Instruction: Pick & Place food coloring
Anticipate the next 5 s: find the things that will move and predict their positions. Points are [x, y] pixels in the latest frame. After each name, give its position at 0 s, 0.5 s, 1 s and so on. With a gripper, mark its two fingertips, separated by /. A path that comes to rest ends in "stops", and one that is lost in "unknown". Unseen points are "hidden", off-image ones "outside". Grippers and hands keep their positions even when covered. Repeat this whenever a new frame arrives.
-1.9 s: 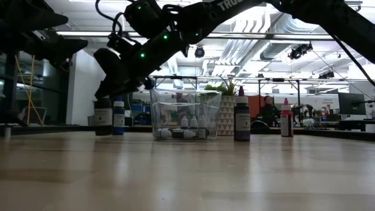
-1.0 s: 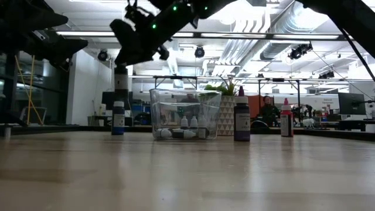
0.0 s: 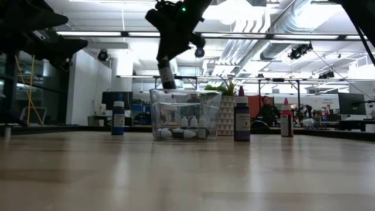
dark green food coloring bottle: [165, 69] [173, 80] [177, 88] [171, 97] [166, 111] [166, 115] stops
robot's right gripper: [158, 60]/[163, 61] [168, 70]/[173, 72] [173, 78]/[179, 79] [167, 88]/[172, 89] [160, 101]/[165, 102] [160, 106]/[167, 107] [163, 105]/[171, 105] [163, 95]/[171, 95] [159, 64]/[165, 64] [140, 43]/[144, 45] [130, 69]/[136, 70]

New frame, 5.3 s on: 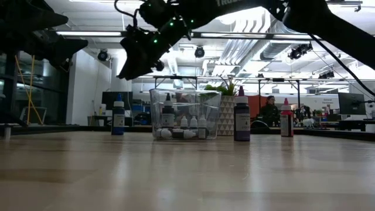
blue food coloring bottle: [118, 115] [118, 115] [118, 115] [117, 115] [117, 115] [117, 115] [117, 115] [119, 102] [123, 56] [143, 29] [170, 27]
robot's right gripper: [120, 76]/[126, 78] [118, 94]/[130, 94] [112, 97]/[124, 97] [110, 103]/[122, 103] [108, 103]/[120, 102] [110, 106]/[118, 106] [112, 105]/[117, 105] [114, 99]/[119, 99] [118, 49]/[123, 51] outside/[139, 3] [175, 8]/[178, 11]

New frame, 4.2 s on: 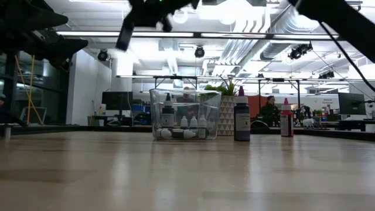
blue food coloring bottle: [126, 31] [154, 28] [181, 26] [193, 26] [194, 36] [189, 77] [183, 101] [178, 110] [173, 114] stops
robot's right gripper: [124, 23]/[128, 26] [147, 1]/[151, 4] [183, 14]/[186, 17] [189, 13]/[193, 16] [186, 23]/[189, 27] [190, 71]/[195, 72] [175, 96]/[181, 96] [173, 106]/[179, 106] [167, 104]/[173, 105] [164, 104]/[171, 104] [163, 101]/[172, 100]

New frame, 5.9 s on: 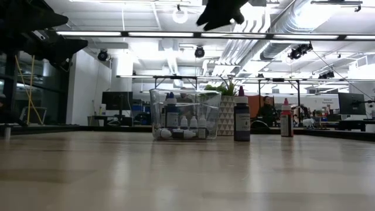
purple food coloring bottle: [242, 115] [242, 115] [242, 115] [242, 115] [242, 115] [242, 115] [244, 115] [241, 98] [227, 60] [200, 37] [194, 40]
robot's right gripper: [195, 27]/[201, 31] [238, 23]/[236, 31] [249, 61]/[243, 67] [248, 92]/[245, 96] [237, 102]/[237, 105] [238, 108]/[237, 110] [237, 105]/[237, 106] [234, 92]/[234, 93] [221, 54]/[223, 56] [197, 25]/[199, 29] [191, 27]/[194, 32]

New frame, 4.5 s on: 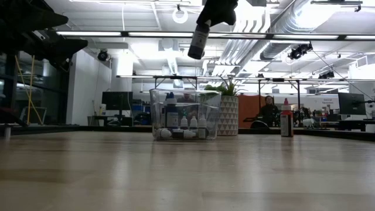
purple food coloring bottle: [200, 37] [194, 40] [191, 64] [190, 90] [191, 106] [193, 115] stops
robot's right gripper: [197, 25]/[199, 29] [191, 27]/[194, 32] [188, 52]/[193, 55] [185, 84]/[191, 84] [185, 102]/[191, 102] [186, 106]/[192, 107] [186, 105]/[193, 106] [178, 62]/[184, 64] [216, 43]/[221, 45] [254, 69]/[262, 73] [285, 85]/[295, 86]

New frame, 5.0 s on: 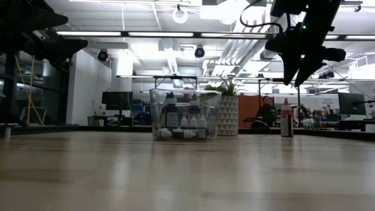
robot's right gripper: [285, 85]/[295, 86] [279, 91]/[287, 91] [273, 88]/[287, 88] [284, 97]/[299, 97] [288, 102]/[304, 103] [279, 108]/[296, 110] [278, 110]/[295, 111] [277, 109]/[294, 110] [276, 113]/[292, 114] [279, 114]/[288, 115] [279, 114]/[288, 115]

